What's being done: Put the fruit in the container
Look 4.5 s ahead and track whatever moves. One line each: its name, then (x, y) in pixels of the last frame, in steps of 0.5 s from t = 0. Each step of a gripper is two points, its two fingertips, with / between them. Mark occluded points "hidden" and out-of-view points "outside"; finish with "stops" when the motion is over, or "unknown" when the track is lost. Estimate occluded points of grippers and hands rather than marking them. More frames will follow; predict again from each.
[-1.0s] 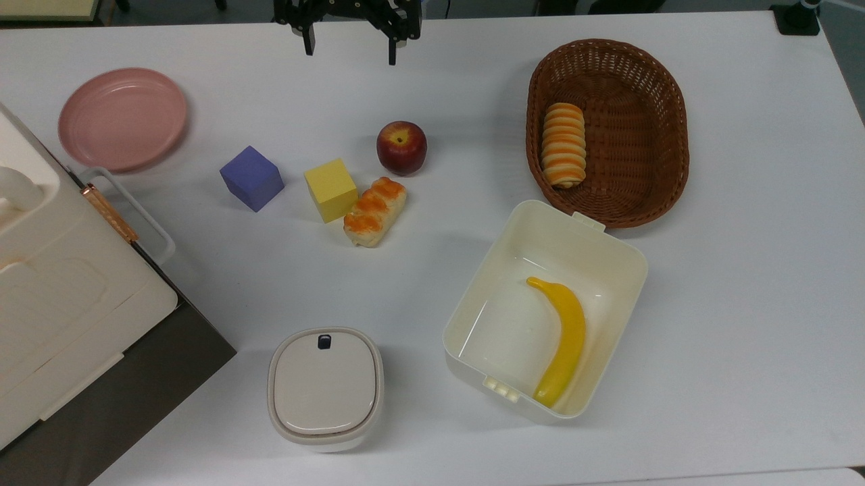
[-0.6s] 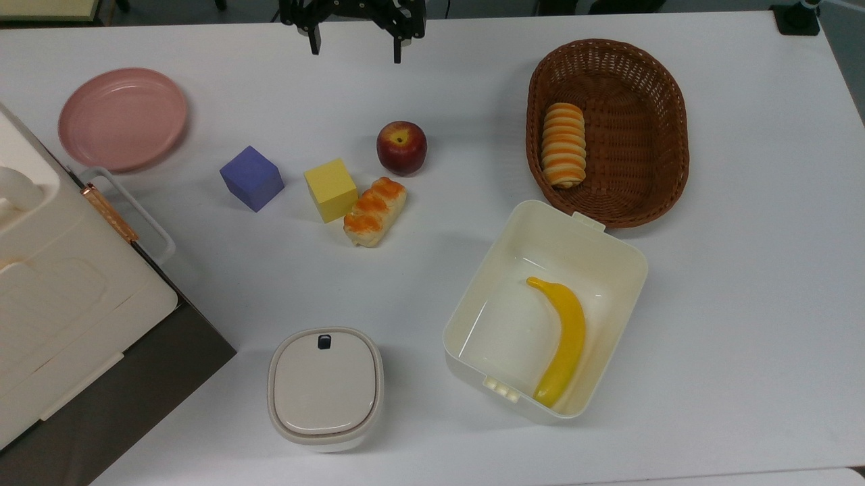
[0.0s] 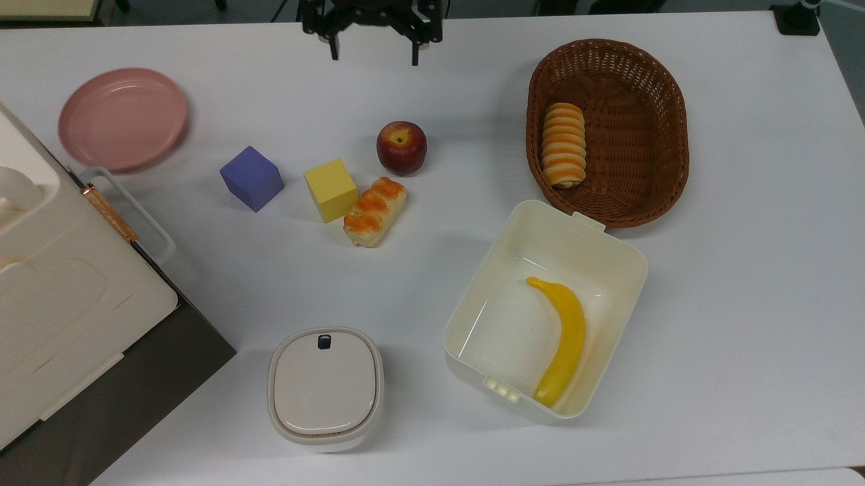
red apple: (401, 147) (401, 147) (401, 147) (401, 147) (406, 150) (421, 159) (488, 207) (522, 258) (511, 290) (515, 277)
black two-finger gripper: (335, 59)/(415, 65) (359, 87)/(431, 86) (371, 129)/(434, 130) (378, 146)/(435, 146) (380, 153)/(434, 152) (389, 162)/(453, 158) (455, 213)/(524, 204) (490, 261)/(560, 248) (485, 264)/(560, 252) (457, 235)/(532, 225)

